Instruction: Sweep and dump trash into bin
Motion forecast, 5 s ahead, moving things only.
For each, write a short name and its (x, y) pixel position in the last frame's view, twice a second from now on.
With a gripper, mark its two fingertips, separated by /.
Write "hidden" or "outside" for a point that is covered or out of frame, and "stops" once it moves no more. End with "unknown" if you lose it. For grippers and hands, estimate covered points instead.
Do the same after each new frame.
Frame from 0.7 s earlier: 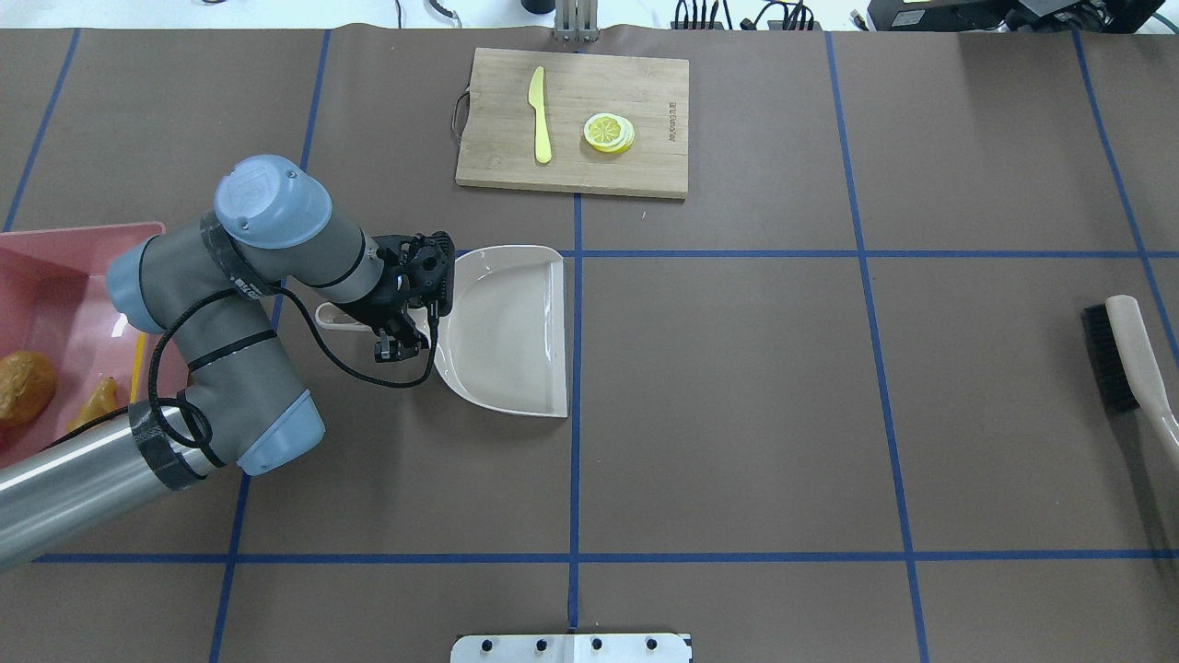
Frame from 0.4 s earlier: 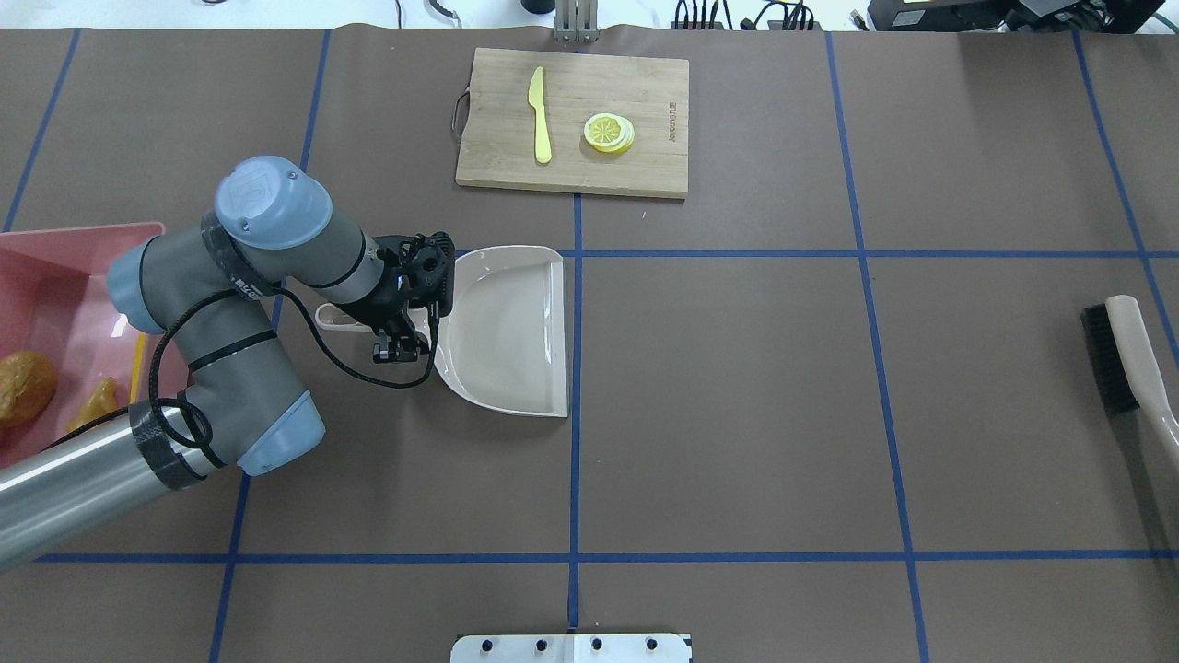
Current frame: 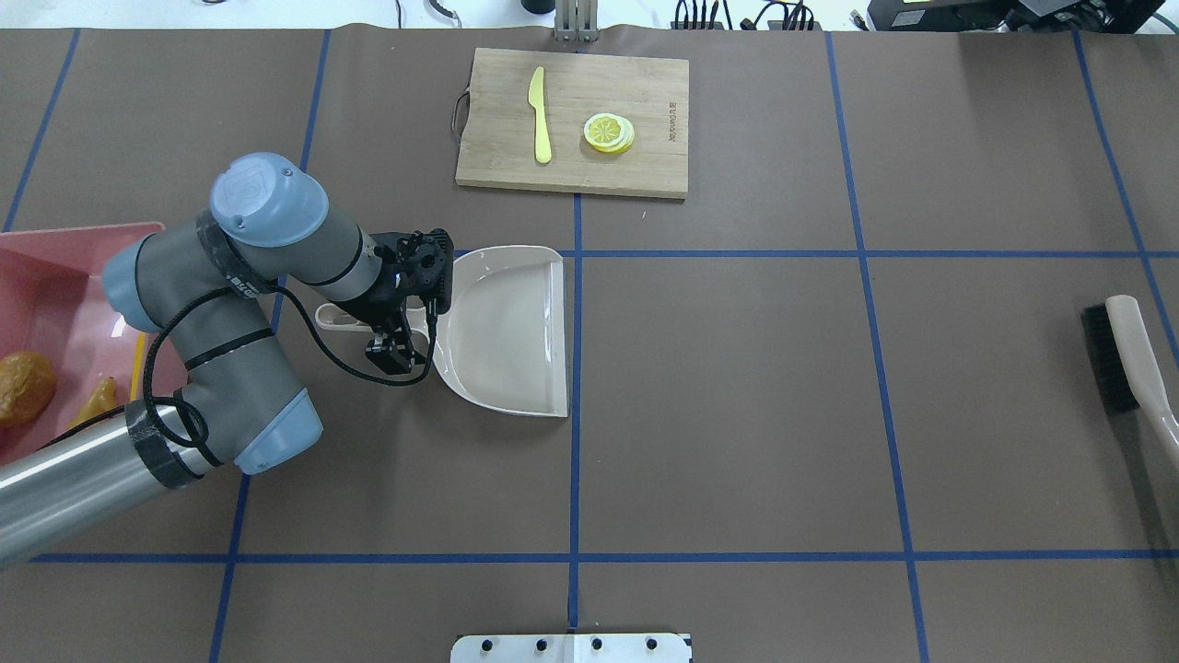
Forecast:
robot's left gripper: (425, 298)/(420, 357) (402, 268)/(398, 335) (332, 193)/(338, 264) (218, 131)/(261, 193) (125, 111)/(182, 161) outside/(45, 157) outside outside outside outside outside

